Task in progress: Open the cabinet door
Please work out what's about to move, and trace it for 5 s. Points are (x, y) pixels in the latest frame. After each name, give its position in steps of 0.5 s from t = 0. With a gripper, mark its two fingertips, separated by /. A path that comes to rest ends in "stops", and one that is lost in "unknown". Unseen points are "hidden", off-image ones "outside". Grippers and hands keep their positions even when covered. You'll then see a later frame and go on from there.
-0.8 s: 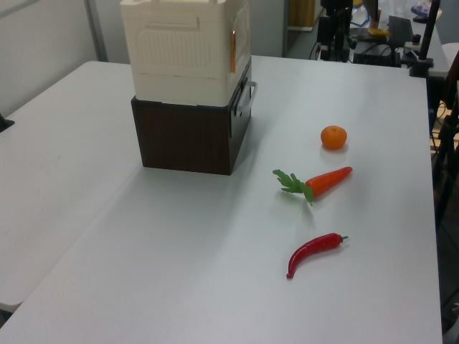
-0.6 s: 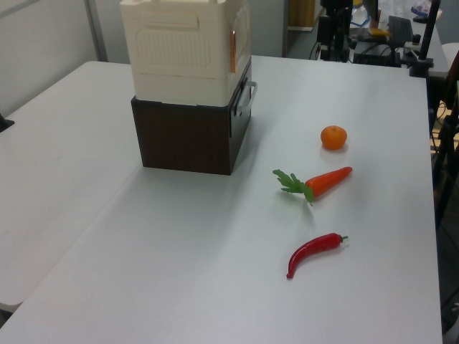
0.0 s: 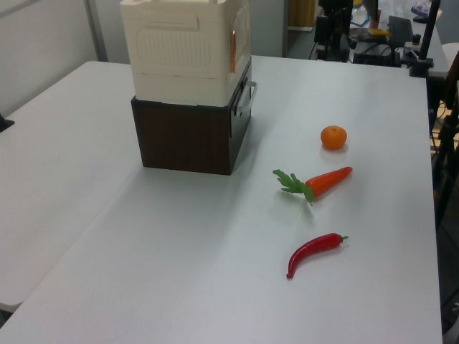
cream cabinet door: (240, 37) (240, 37) (240, 37) (240, 37) (240, 37) (240, 37) (240, 37) (242, 37) (252, 37) (266, 35) (278, 33)
gripper: (334, 51)/(322, 61) (310, 45)/(301, 54) (274, 48)/(267, 58) (244, 53)/(239, 62) (234, 54)/(231, 60) (233, 55)/(232, 57) (233, 55)/(232, 57) (238, 55)/(237, 57) (258, 53)/(257, 55) (291, 44)/(289, 51) (343, 26)/(342, 33)

